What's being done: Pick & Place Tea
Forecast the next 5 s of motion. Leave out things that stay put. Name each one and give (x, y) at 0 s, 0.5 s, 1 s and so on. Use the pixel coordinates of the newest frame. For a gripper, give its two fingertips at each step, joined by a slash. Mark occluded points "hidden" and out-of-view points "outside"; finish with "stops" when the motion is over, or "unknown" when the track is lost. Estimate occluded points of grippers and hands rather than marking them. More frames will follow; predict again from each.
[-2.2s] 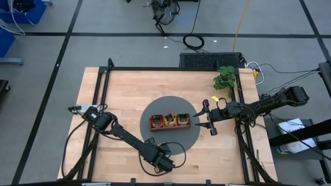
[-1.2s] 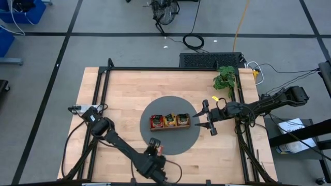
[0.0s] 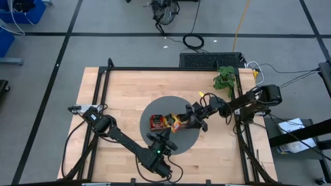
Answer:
orange tea packet: (174, 124) (175, 127) (175, 127) (174, 127) (171, 123) (170, 119) stops
robot's left gripper: (170, 126)/(170, 126) (171, 129)/(171, 129) (172, 130)/(172, 130) (172, 130)/(172, 130) (169, 132)/(169, 137) (166, 130)/(168, 135) (173, 142)/(172, 147) (176, 131)/(174, 137) (164, 115)/(163, 121) stops
robot's right gripper: (184, 127)/(179, 121) (178, 125)/(174, 119) (176, 127)/(173, 123) (176, 127)/(176, 127) (173, 123)/(173, 123) (172, 117)/(172, 117) (173, 121)/(173, 121) (171, 122)/(171, 122) (170, 121)/(170, 121) (169, 123)/(170, 117) (171, 127)/(171, 126)

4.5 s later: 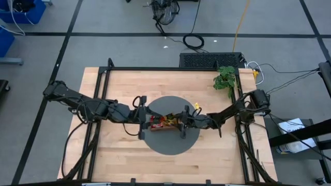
robot's right gripper: (169, 123)/(170, 117) (171, 127)/(171, 126) (171, 121)/(171, 121) (168, 116)/(168, 116) (165, 121)/(165, 119) (168, 122)/(167, 114) (167, 122)/(165, 116) (166, 120)/(164, 114) (167, 123)/(166, 117) (167, 124)/(167, 123) (164, 124)/(164, 124)

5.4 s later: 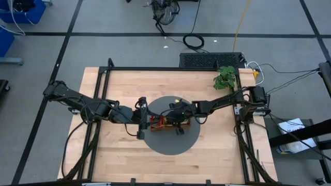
robot's left gripper: (160, 115)/(160, 121) (160, 114)/(160, 120) (160, 114)/(160, 120) (160, 114)/(160, 120) (160, 114)/(160, 119) (160, 113)/(160, 119) (160, 113)/(160, 119) (156, 111)/(156, 117) (133, 103)/(134, 108) (125, 103)/(125, 108) (125, 105)/(125, 110)
robot's right gripper: (164, 124)/(164, 124) (165, 122)/(165, 122) (168, 121)/(168, 121) (169, 119)/(169, 119) (167, 120)/(167, 120) (166, 121)/(166, 121) (166, 122)/(167, 118) (174, 119)/(174, 112) (207, 112)/(207, 105) (209, 117)/(208, 111) (211, 120)/(209, 113)

